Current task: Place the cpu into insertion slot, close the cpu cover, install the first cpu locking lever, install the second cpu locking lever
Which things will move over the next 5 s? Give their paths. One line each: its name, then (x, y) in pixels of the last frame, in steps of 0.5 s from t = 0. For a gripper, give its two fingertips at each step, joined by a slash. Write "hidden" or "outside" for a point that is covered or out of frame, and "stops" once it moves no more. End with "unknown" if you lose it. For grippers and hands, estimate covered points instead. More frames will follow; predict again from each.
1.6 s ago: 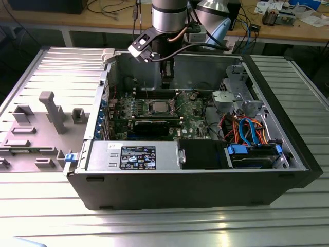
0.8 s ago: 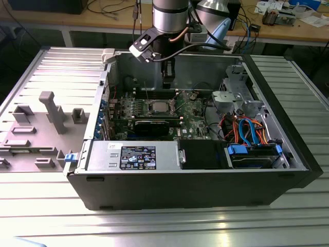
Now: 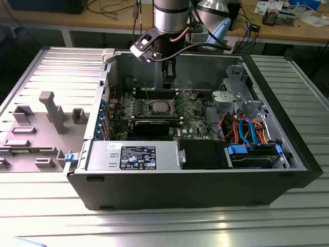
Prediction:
gripper: (167, 88)/(166, 88) (167, 88)/(167, 88) (167, 88)/(167, 88) (168, 88)/(168, 88) (168, 88)/(168, 88) (168, 88)/(168, 88) (169, 88)/(169, 88) (169, 88)/(169, 88) (170, 88)/(170, 88) (173, 88)/(173, 88) (173, 88)/(173, 88)

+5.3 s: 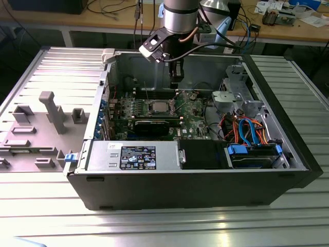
gripper: (173, 88)/(173, 88) (174, 88)/(174, 88) (175, 88)/(175, 88) (176, 88)/(176, 88) (177, 88)/(177, 88) (178, 88)/(178, 88) (178, 88)/(178, 88) (178, 88)/(178, 88) (179, 88)/(178, 88) (183, 89)/(183, 89) (187, 90)/(187, 90)

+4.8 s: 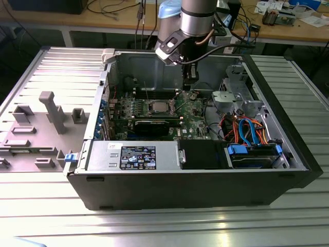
gripper: (186, 90)/(186, 89) (189, 90)/(189, 90) (192, 91)/(192, 91) (194, 92)/(194, 92) (194, 95)/(193, 95) (190, 97)/(190, 97) (188, 97)/(188, 97) (188, 97)/(188, 97) (187, 97)/(187, 97) (186, 97)/(186, 97) (185, 97)/(185, 97)

